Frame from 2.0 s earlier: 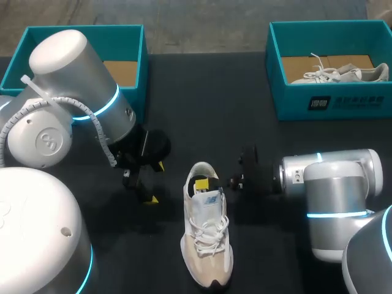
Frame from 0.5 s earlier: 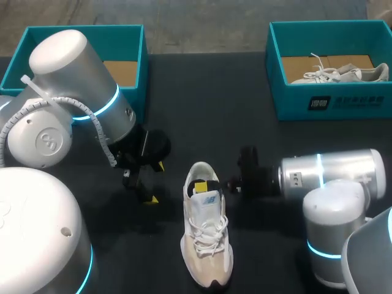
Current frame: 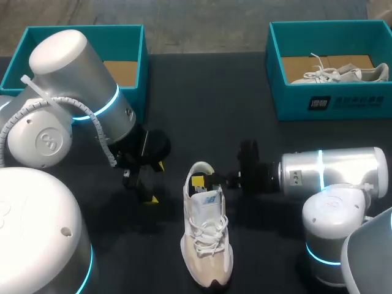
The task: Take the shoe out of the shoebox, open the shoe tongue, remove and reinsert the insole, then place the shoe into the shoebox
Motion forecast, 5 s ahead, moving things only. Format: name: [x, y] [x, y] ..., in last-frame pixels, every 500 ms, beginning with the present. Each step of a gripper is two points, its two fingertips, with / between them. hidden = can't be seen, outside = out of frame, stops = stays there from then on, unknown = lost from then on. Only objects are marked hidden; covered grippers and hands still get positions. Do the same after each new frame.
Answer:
robot's left gripper: [159, 173]/[154, 201] [159, 173]/[154, 201] [159, 173]/[154, 201] [159, 173]/[154, 201] [159, 173]/[154, 201] [158, 171]/[154, 199] [144, 158]/[137, 185] [124, 145]/[111, 173] [109, 134]/[93, 160] [103, 129]/[86, 155] [103, 129]/[86, 155]
robot's right gripper: [193, 182]/[198, 180] [191, 178]/[198, 175] [199, 174]/[208, 170] [211, 170]/[225, 165] [218, 164]/[238, 158] [217, 162]/[238, 156] [210, 161]/[233, 155] [199, 162]/[224, 157] [188, 164]/[216, 160] [180, 166]/[211, 161] [177, 168]/[207, 165]

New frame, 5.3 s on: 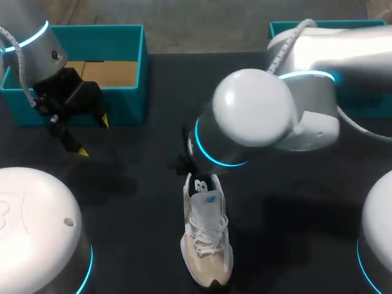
robot's right gripper: [183, 172]/[200, 170] [193, 177]/[205, 175] [191, 177]/[201, 176] [194, 181]/[197, 180] [199, 180]/[200, 180] [201, 181]/[201, 181] [198, 179]/[198, 179] [193, 181]/[193, 181] [197, 183]/[197, 183] [201, 182]/[201, 182] [199, 187]/[199, 187]

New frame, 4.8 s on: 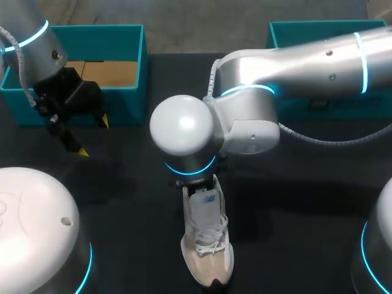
robot's right gripper: [200, 185]/[200, 185] [199, 182]/[199, 182] [201, 188]/[201, 188] [195, 192]/[195, 192] [197, 196]/[197, 196] [202, 194]/[202, 194] [199, 187]/[199, 187] [193, 196]/[207, 194] [188, 200]/[214, 195] [185, 203]/[219, 195] [184, 199]/[217, 189]

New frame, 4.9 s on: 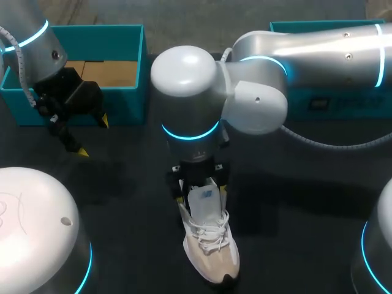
robot's right gripper: [184, 199]/[217, 190] [184, 204]/[218, 196] [184, 207]/[219, 199] [183, 210]/[218, 202] [186, 215]/[218, 208] [199, 210]/[206, 209] [201, 207]/[207, 205] [200, 206]/[207, 204] [200, 204]/[206, 202] [189, 193]/[210, 179] [185, 192]/[203, 163]

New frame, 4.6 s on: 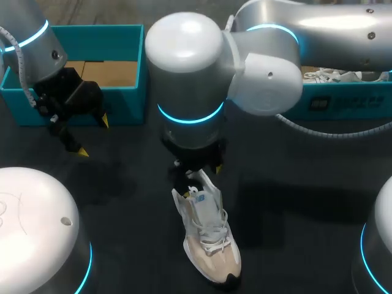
white and beige sneaker: [208, 225] [208, 225] [208, 225] [208, 225] [208, 225] [208, 225] [208, 225] [208, 225] [208, 224] [211, 222] [217, 211]
robot's right gripper: [188, 193]/[212, 173] [186, 193]/[202, 163] [196, 186]/[199, 155] [191, 182]/[189, 153] [191, 181]/[186, 151] [194, 180]/[187, 153] [194, 182]/[187, 155] [195, 182]/[188, 156] [194, 181]/[189, 158] [193, 180]/[192, 174] [194, 171]/[193, 167]

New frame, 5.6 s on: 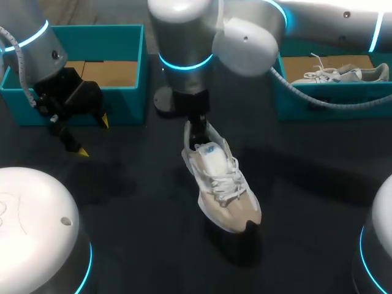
white and beige sneaker: [221, 178] [226, 175] [239, 158] [262, 129] [276, 108] [283, 94] [307, 72] [332, 50] [337, 41] [346, 32] [363, 20]
robot's left gripper: [103, 129]/[86, 154] [103, 129]/[86, 154] [92, 118]/[79, 143] [68, 104]/[66, 126] [29, 91]/[42, 105] [16, 88]/[40, 97] [3, 83]/[32, 83] outside/[27, 68] stops
robot's right gripper: [199, 134]/[199, 130] [202, 134]/[202, 129] [215, 115]/[214, 110] [240, 89]/[239, 84] [261, 63]/[260, 58] [262, 59]/[262, 55] [289, 39]/[289, 35] [321, 14]/[321, 9] [321, 9]/[321, 5] [335, 3]/outside outside

